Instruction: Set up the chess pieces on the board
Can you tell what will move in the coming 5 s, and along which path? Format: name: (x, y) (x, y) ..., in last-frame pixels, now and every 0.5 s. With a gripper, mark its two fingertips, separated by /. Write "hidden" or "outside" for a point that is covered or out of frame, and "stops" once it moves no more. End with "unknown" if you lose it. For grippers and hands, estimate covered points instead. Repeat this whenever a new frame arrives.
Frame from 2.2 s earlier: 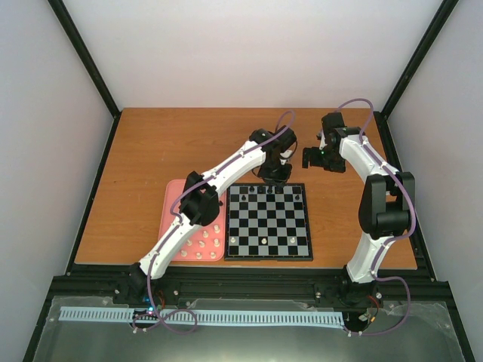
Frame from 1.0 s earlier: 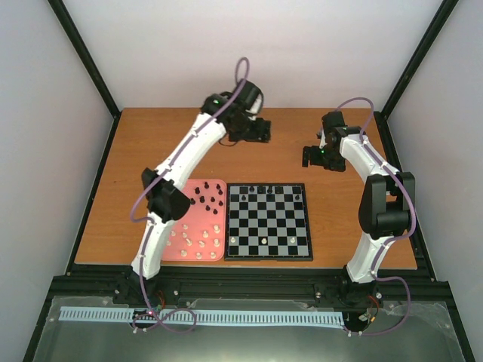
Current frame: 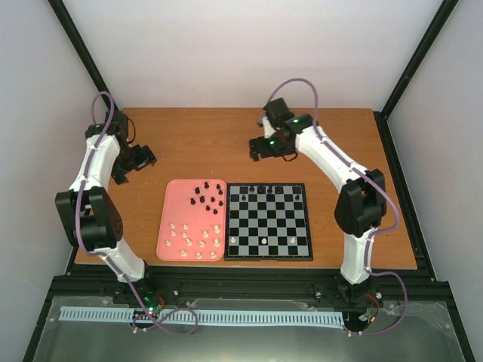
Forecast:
black chess knight: (202, 199) (202, 199) (202, 199) (202, 199) (202, 199) (202, 199) (202, 199) hidden hidden hidden (289, 183)
robot's right gripper: (251, 156)/(275, 152) (197, 187)/(215, 176) (195, 196)/(209, 187) (195, 198)/(206, 191) (199, 202)/(208, 197) (200, 202)/(206, 198) (201, 201)/(204, 199) (203, 197)/(205, 196) (233, 159)/(235, 158) (286, 174)/(287, 174) (288, 184)/(290, 184)

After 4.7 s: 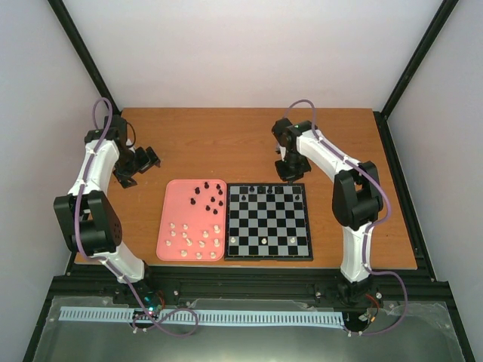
robot's right gripper: (290, 181)/(291, 181) (288, 185)/(289, 184) (288, 189)/(289, 188) (286, 191)/(292, 189) (285, 189)/(297, 186) (270, 160)/(284, 156) (213, 171)/(225, 167) (203, 180)/(213, 176) (201, 183)/(208, 180) (202, 186)/(208, 184) (205, 185)/(207, 184)

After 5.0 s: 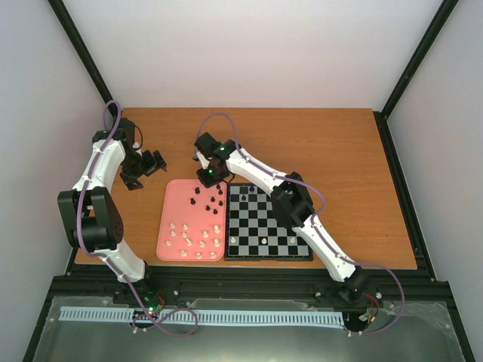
black chess rook: (206, 185) hidden hidden (296, 189) stops
robot's left gripper: (144, 186)/(166, 170) (144, 186)/(167, 170) (145, 186)/(167, 170) (145, 186)/(167, 171) (145, 186)/(167, 171) (145, 186)/(168, 171) (145, 187)/(168, 171) (154, 185)/(177, 172) (188, 187)/(205, 185) (190, 193)/(203, 192) (196, 188)/(201, 187)
robot's right gripper: (205, 185)/(207, 184) (213, 163)/(215, 162) (287, 175)/(289, 175) (295, 186)/(297, 186) (296, 185)/(298, 185) (295, 187)/(298, 187) (293, 188)/(301, 188) (292, 167)/(305, 167) (289, 145)/(303, 144) (292, 147)/(305, 146) (292, 147)/(305, 147)

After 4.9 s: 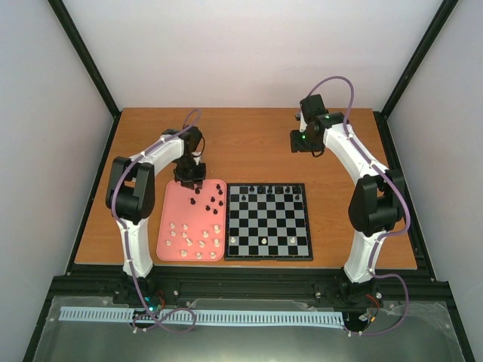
black chess knight: (197, 190) (197, 190) (197, 191) (196, 192) (202, 183) (223, 181) (241, 186) stops
robot's left gripper: (195, 189)/(202, 188) (196, 189)/(202, 188) (197, 189)/(200, 188) (195, 193)/(199, 193) (196, 191)/(198, 191) (227, 171)/(229, 171) (242, 188)/(244, 189) stops

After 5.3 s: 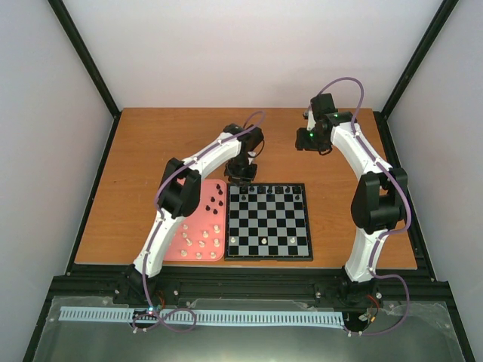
black chess rook: hidden (192, 201) (192, 201) (192, 201) (192, 201) (193, 198) (196, 193) (217, 187) (232, 188) stops
robot's left gripper: (239, 186)/(247, 188) (235, 171)/(246, 172) (177, 178)/(193, 176) (188, 199)/(200, 197) (191, 201)/(199, 200) (192, 202)/(197, 201) (193, 199)/(195, 199) (229, 180)/(231, 180) (231, 188)/(233, 188) (233, 188)/(235, 188) (234, 189)/(237, 189)

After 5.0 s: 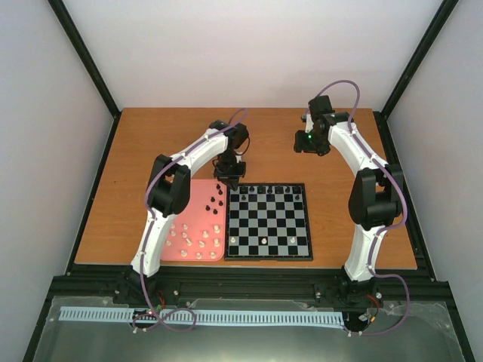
black chess pawn: (218, 186) (218, 186) (218, 186) (218, 186) (218, 186) (218, 186) (218, 186) (220, 186) (224, 184) (228, 186) (226, 196)
robot's left gripper: (234, 189)/(237, 189) (233, 189)/(237, 189) (230, 186)/(238, 186) (216, 177)/(228, 177) (209, 184)/(218, 184) (214, 186)/(220, 186) (217, 185)/(220, 185) (217, 186)/(219, 186) (217, 178)/(219, 178) (228, 186)/(229, 186) (226, 195)/(228, 195)

